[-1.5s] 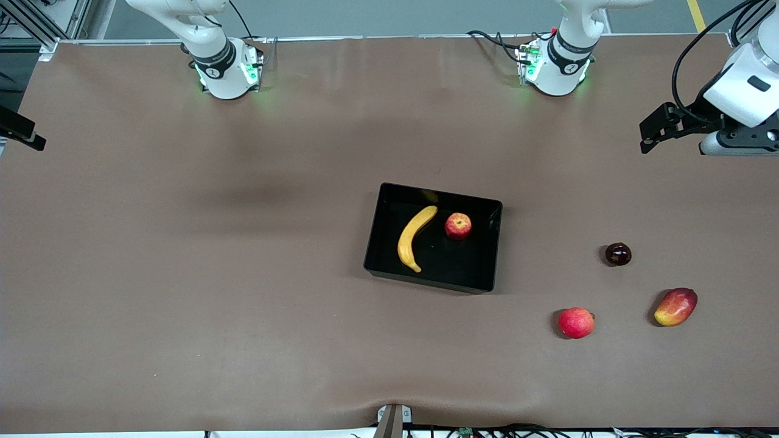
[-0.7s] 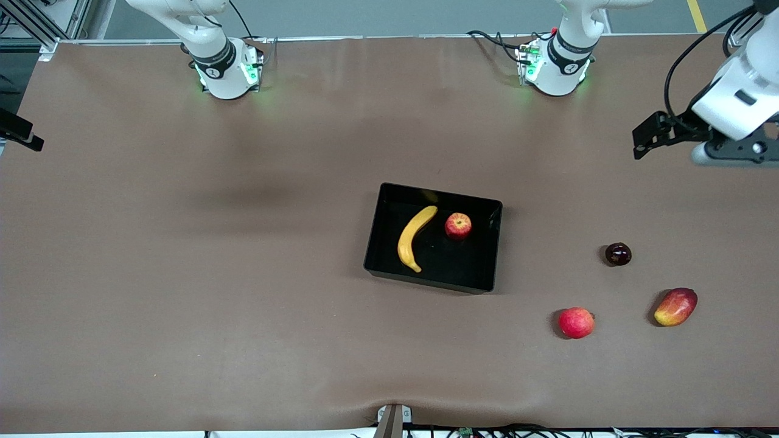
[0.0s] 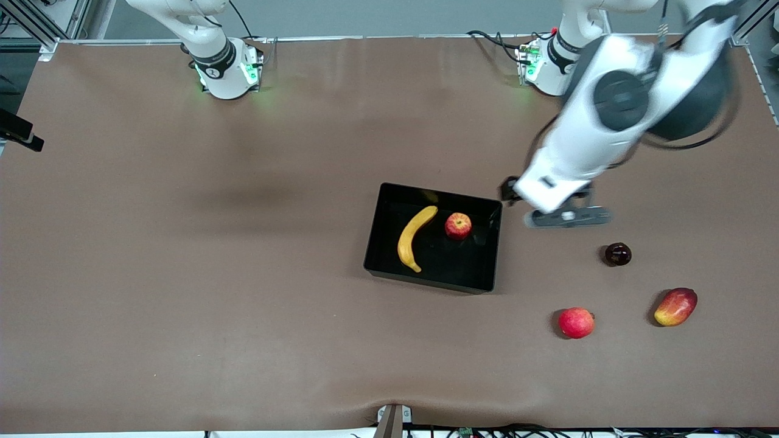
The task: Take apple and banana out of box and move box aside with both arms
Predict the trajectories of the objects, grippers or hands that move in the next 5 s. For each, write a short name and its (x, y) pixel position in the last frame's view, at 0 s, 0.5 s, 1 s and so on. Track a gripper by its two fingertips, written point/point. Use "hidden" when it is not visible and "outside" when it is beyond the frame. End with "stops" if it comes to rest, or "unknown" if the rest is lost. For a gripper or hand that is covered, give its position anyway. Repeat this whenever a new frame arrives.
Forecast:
red-yellow apple: (458, 225) (458, 225) (458, 225) (458, 226) hidden (521, 262) (565, 267) hidden (583, 279) stops
robot's left gripper: (512, 202)/(556, 200) (443, 224)/(479, 217) (437, 230)/(469, 222) (445, 229)/(470, 223) (439, 248)/(465, 242) (497, 264)/(528, 258) (558, 266)/(588, 263) (564, 278)/(590, 273) (566, 279)/(591, 274) (569, 280)/(598, 275) (568, 283)/(603, 278)

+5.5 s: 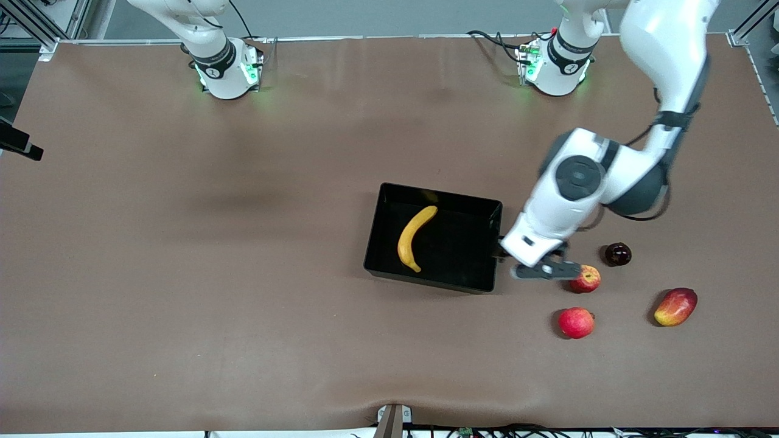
yellow banana: (414, 238) (414, 238) (414, 238) (414, 238) (416, 237) (420, 243) (474, 251) (562, 271) (625, 293) (641, 319) (633, 324)
black box: (433, 237) (433, 237) (433, 237) (433, 237) (434, 231) (435, 230) (435, 230) (435, 230) (435, 230) (432, 239) (385, 246)
robot's left gripper: (503, 260)/(541, 259) (435, 238)/(471, 237) (403, 229)/(436, 231) (397, 227)/(426, 230) (403, 231)/(415, 232) (403, 235)/(416, 236) (441, 240)/(456, 239) (542, 272)/(557, 269) (605, 290)/(620, 289) (629, 318)/(643, 318) (612, 322)/(625, 322)
robot's right gripper: outside/(40, 156) (25, 176)/(67, 179) (27, 180)/(69, 181) (56, 177)/(92, 176) (97, 203)/(130, 201) (164, 223)/(197, 226) (232, 231)/(265, 236) (322, 235)/(355, 238) (359, 227)/(389, 231) (367, 237)/(372, 238) (350, 238)/(352, 238)

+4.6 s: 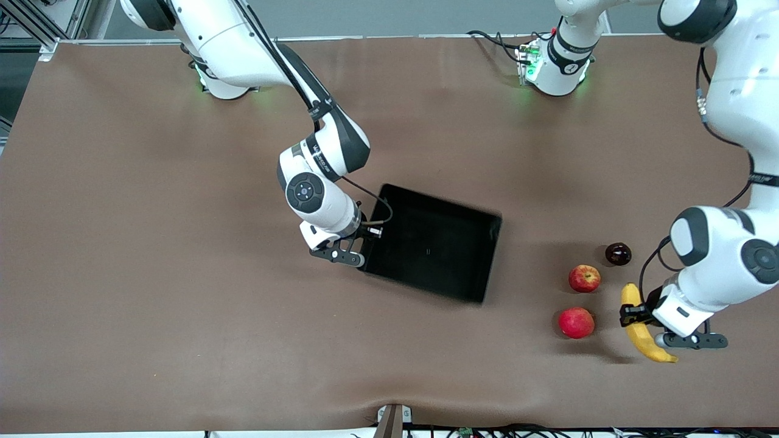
yellow banana: (641, 326) (630, 324) (623, 322) stops
black box: (431, 242) (370, 247) (294, 248) (214, 246) (177, 245) stops
robot's left gripper: (623, 324)/(637, 324) (610, 321)/(623, 321) (611, 321)/(637, 323) (623, 323)/(661, 328) (640, 291)/(685, 297) (648, 253)/(699, 257) (662, 225)/(719, 228) (651, 186)/(711, 188) (648, 168)/(703, 169) stops
robot's right gripper: (368, 237)/(370, 237) (331, 240)/(333, 240) (225, 242)/(227, 242) (139, 244)/(140, 245) (117, 249)/(119, 249) (111, 250)/(119, 250) (71, 266)/(100, 260) (42, 291)/(87, 275) (50, 199)/(99, 199) (46, 147)/(94, 151) (44, 145)/(92, 149)

